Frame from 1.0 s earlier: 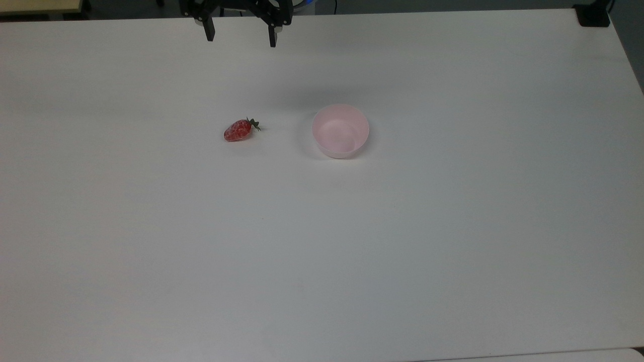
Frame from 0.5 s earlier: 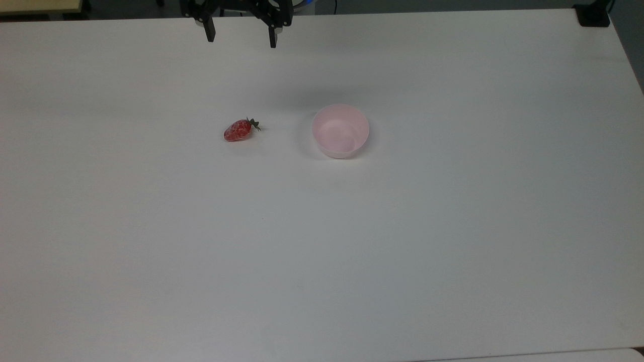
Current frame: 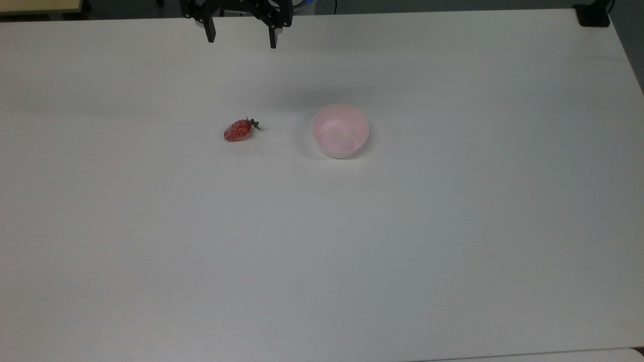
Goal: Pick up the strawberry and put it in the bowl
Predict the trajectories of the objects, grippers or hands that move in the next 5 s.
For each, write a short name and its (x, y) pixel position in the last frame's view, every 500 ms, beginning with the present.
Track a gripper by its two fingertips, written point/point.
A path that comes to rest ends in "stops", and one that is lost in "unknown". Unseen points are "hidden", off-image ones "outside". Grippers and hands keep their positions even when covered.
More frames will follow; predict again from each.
red strawberry: (240, 130) (240, 130) (240, 130) (240, 130) (240, 130) (240, 129) (243, 130) (271, 132) (326, 126) (340, 129) (327, 131)
black robot gripper: (211, 41)/(274, 47) (208, 44)/(269, 46) (204, 59)/(256, 66) (209, 81)/(245, 107) (215, 102)/(239, 130) (227, 118)/(240, 143) (237, 124)/(247, 144) (263, 129)/(275, 146) (316, 128)/(334, 139) (320, 127)/(350, 142) (302, 100)/(343, 124)

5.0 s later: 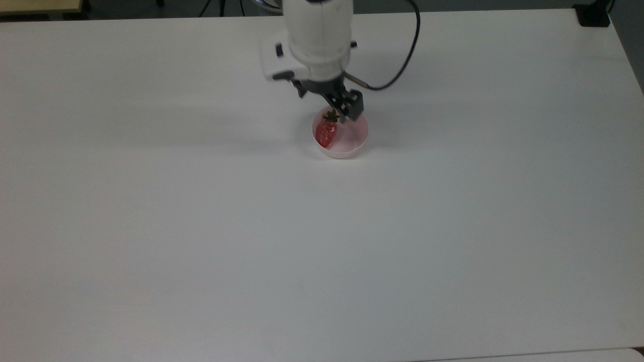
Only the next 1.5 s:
black robot gripper: (301, 98)/(342, 123) (272, 46)/(318, 73) (224, 21)/(281, 36) (205, 18)/(267, 26)

